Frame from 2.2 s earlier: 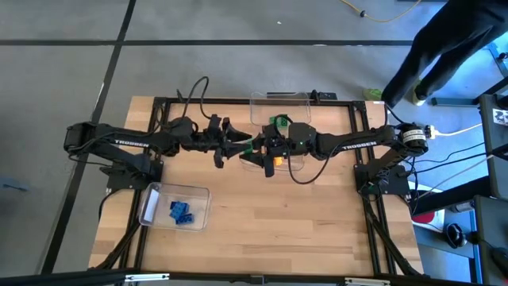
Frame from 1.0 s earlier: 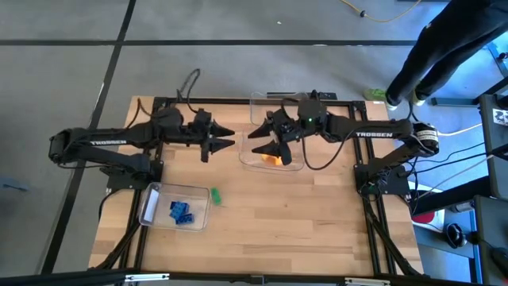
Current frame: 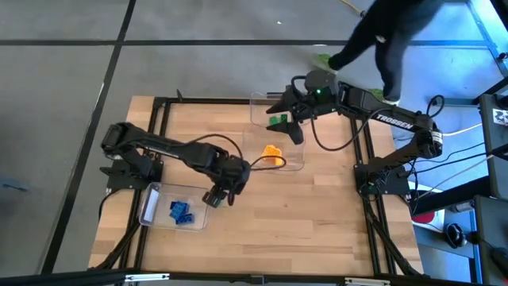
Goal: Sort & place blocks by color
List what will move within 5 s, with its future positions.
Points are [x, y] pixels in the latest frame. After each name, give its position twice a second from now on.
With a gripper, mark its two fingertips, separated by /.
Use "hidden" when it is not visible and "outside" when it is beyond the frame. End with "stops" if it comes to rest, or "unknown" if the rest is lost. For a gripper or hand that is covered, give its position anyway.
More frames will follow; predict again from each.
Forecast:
robot's left gripper: [234, 184]/[228, 194] [225, 193]/[219, 203] [231, 195]/[227, 205] [227, 189]/[231, 197] [218, 198]/[224, 205] [216, 198]/[221, 206] [220, 183]/[225, 191] [222, 188]/[225, 197] [209, 193]/[214, 202] stops

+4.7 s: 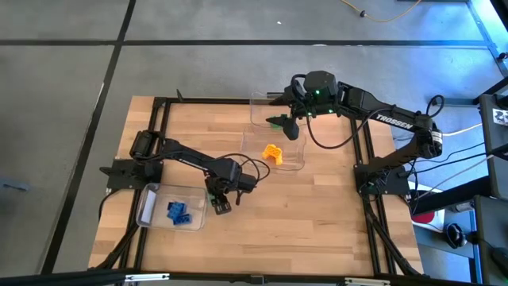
green block: [210, 195] [210, 195] hidden hidden hidden hidden hidden hidden [229, 174] hidden hidden
clear container with white label: [172, 207] [172, 207] [172, 207] [172, 207] [172, 207] [173, 202] [177, 196] [180, 196] [178, 202] stops
light blue block: [175, 211] [175, 211] [175, 211] [175, 211] [175, 211] [176, 207] [180, 197] [183, 194] [175, 207] stops
dark blue block: [176, 207] [176, 207] [176, 207] [176, 207] [176, 207] [176, 205] [181, 195] stops
dark blue block: [182, 219] [182, 219] [182, 219] [182, 219] [182, 219] [182, 215] [187, 205] [190, 202] [191, 205] stops
robot's left gripper: [210, 194]/[213, 204] [211, 191]/[214, 200] [216, 179]/[219, 188] [219, 174]/[221, 183] [226, 169]/[224, 179] [231, 175]/[223, 182] [235, 173]/[227, 178] [236, 168]/[228, 175] [245, 163]/[238, 171] [236, 169]/[230, 176] [232, 175]/[225, 181]

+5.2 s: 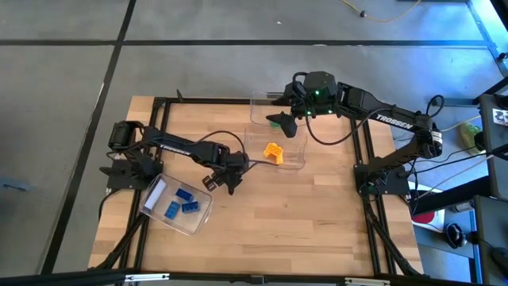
green block: hidden hidden hidden hidden [235, 121] [242, 124] [248, 128] [250, 130] [261, 126] [287, 119] [304, 117]
robot's left gripper: [235, 174]/[228, 180] [232, 177]/[224, 182] [231, 176]/[224, 181] [227, 164]/[225, 170] [236, 117]/[237, 124] [248, 120]/[248, 126] [252, 123]/[252, 129] [252, 124]/[253, 130] [250, 118]/[251, 128] [230, 121]/[230, 133] [224, 119]/[224, 131]
robot's right gripper: [267, 118]/[272, 104] [266, 118]/[272, 105] [266, 120]/[271, 107] [266, 120]/[271, 107] [265, 129]/[268, 114] [254, 142]/[253, 128] [247, 141]/[245, 128] [246, 138]/[245, 129] [252, 134]/[252, 128] [285, 126]/[285, 119] [298, 123]/[299, 117]

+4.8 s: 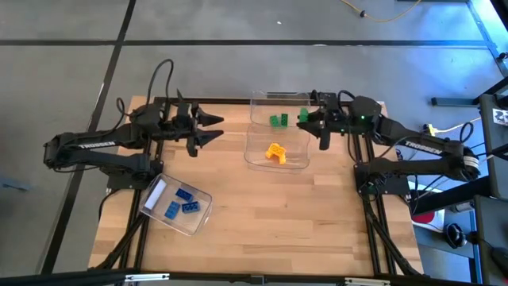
green block: [303, 118] [300, 117] [292, 118] [285, 118] [281, 118] stops
robot's left gripper: [224, 120]/[224, 131] [223, 116]/[224, 127] [223, 114]/[224, 125] [223, 114]/[224, 125] [222, 112]/[224, 123] [222, 112]/[224, 122] [221, 111]/[224, 121] [223, 114]/[224, 125] [223, 114]/[224, 125] [224, 119]/[224, 129] [213, 139]/[213, 139]
robot's right gripper: [296, 123]/[297, 118] [296, 119]/[297, 114] [281, 106]/[286, 103] [283, 122]/[286, 117] [284, 121]/[286, 114] [282, 124]/[285, 115] [280, 119]/[285, 107] [284, 135]/[287, 123] [292, 138]/[292, 124] stops

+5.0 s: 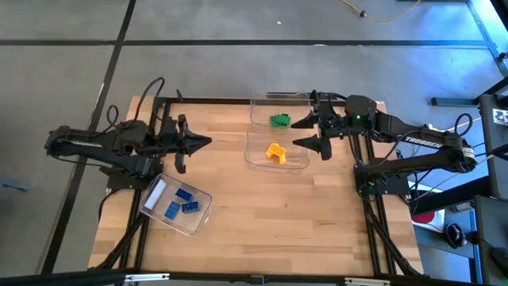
robot's left gripper: [213, 139]/[213, 139] [193, 143]/[193, 143] [200, 152]/[200, 152] [203, 156]/[203, 156] stops
robot's right gripper: [293, 142]/[291, 127] [293, 142]/[291, 127] [293, 142]/[291, 127] [293, 142]/[291, 128] [302, 144]/[302, 139] [320, 144]/[320, 144] [330, 151]/[330, 151] [328, 151]/[328, 151] [327, 155]/[327, 155] [320, 165]/[320, 165] [318, 173]/[318, 173]

